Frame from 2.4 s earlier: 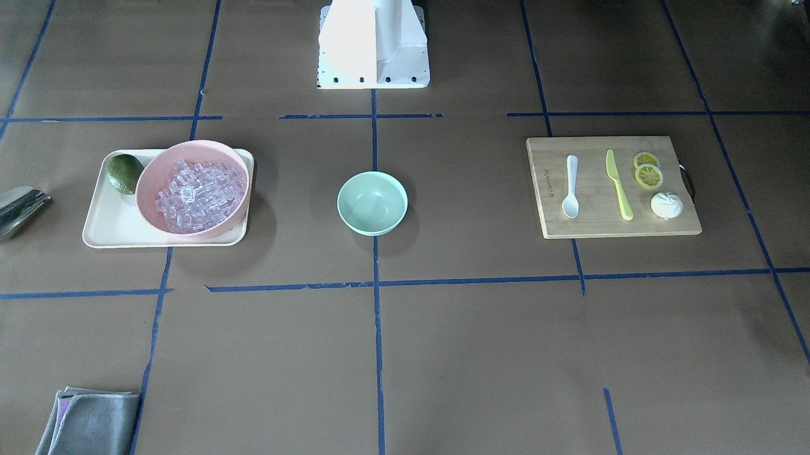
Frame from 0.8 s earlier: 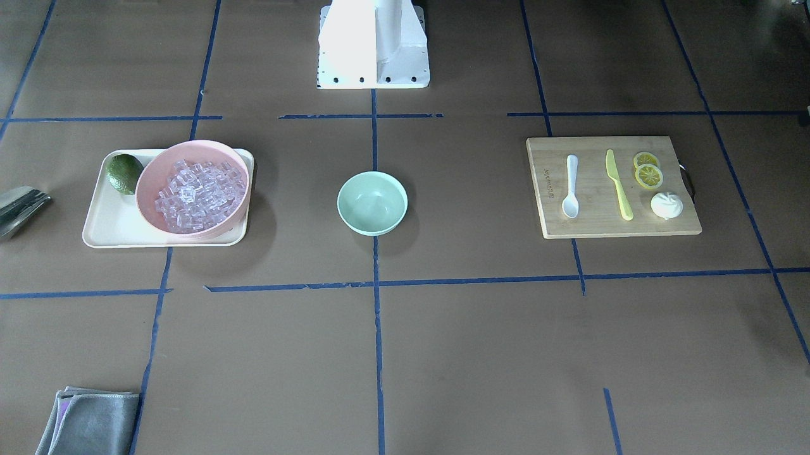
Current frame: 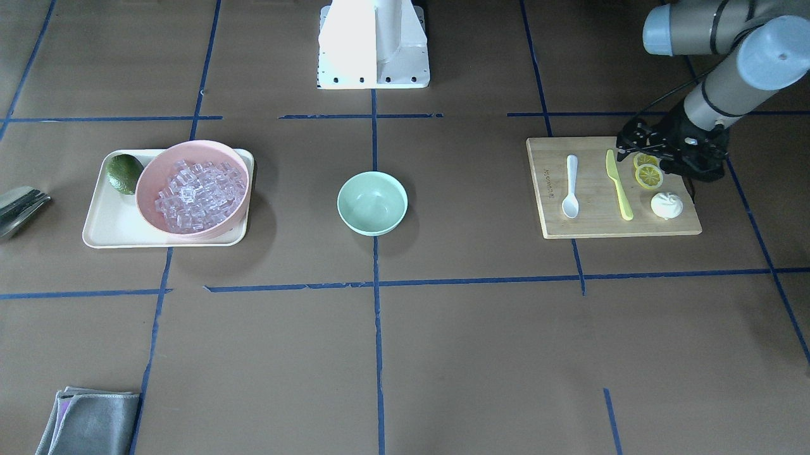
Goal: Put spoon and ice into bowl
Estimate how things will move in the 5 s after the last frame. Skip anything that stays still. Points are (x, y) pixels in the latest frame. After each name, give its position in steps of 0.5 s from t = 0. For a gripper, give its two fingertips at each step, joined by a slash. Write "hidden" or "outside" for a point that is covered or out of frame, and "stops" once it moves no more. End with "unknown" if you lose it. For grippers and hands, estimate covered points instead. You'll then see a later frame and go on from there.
white plastic spoon: (571, 190) (571, 190) (571, 190) (568, 189) (561, 187) (555, 186) (486, 186) (415, 186) (375, 188) (371, 194) (370, 197)
robot's left gripper: (668, 168)/(624, 157) (608, 183)/(568, 173) (593, 196)/(555, 184) (585, 196)/(560, 189) (575, 193)/(569, 191) (544, 193)/(537, 191) (452, 185)/(445, 185) (388, 188)/(382, 188) (375, 183)/(368, 184) (390, 178)/(356, 182) (430, 164)/(396, 167)
robot's right gripper: outside outside outside outside outside outside outside outside outside outside (26, 161)/outside

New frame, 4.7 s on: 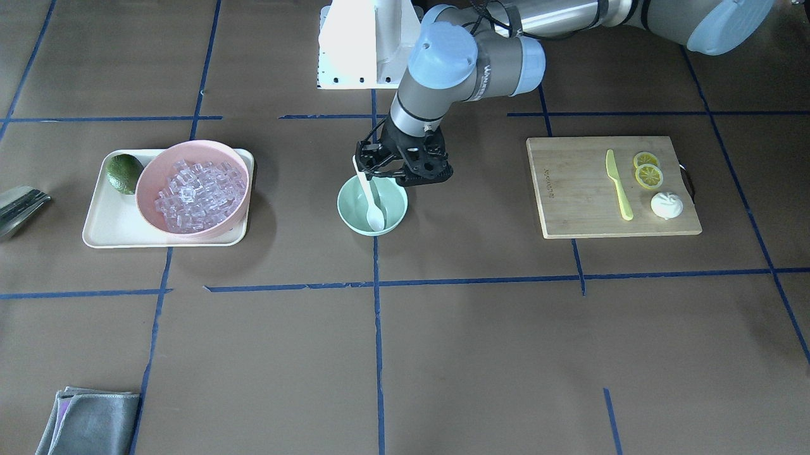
clear ice cube: (187, 195) (187, 195) (187, 195) (187, 195) (187, 195) (187, 195) (194, 188) (247, 180) (317, 177) (334, 189) (351, 201)
robot's left gripper: (403, 173)/(369, 177) (453, 159)/(418, 161) (480, 149)/(445, 149) (481, 148)/(445, 147) (481, 148)/(444, 147) (482, 148)/(444, 147) (482, 144)/(444, 142) (501, 135)/(461, 132) (530, 131)/(488, 130) stops
robot's right gripper: outside (89, 173)/(47, 174) (203, 183)/(159, 180) (213, 193)/(169, 188) (212, 199)/(171, 194) (202, 200)/(179, 197) (199, 196)/(189, 195) (248, 184)/(237, 183) (332, 183)/(322, 181) (363, 197)/(353, 196) (372, 197)/(356, 195)

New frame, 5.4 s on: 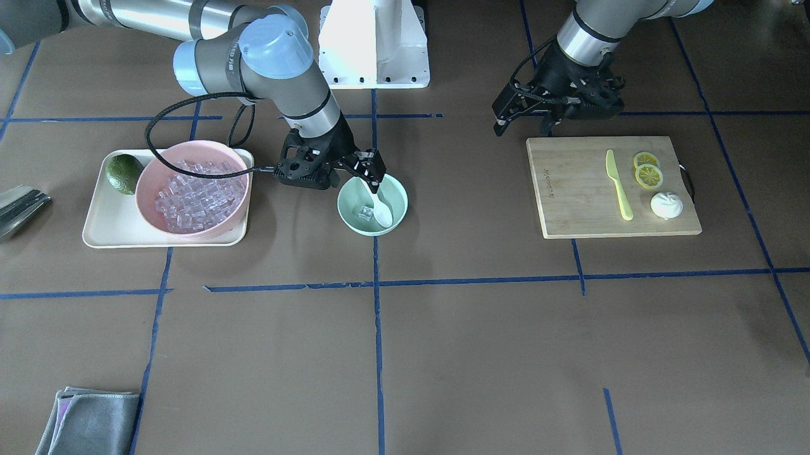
robot's left gripper: (539, 133)/(498, 134) (617, 141)/(573, 140) (752, 143)/(702, 136) outside/(805, 138) outside outside outside outside outside outside outside
robot's right gripper: (374, 194)/(338, 188) (260, 184)/(220, 178) (101, 168)/(59, 168) outside outside outside stops

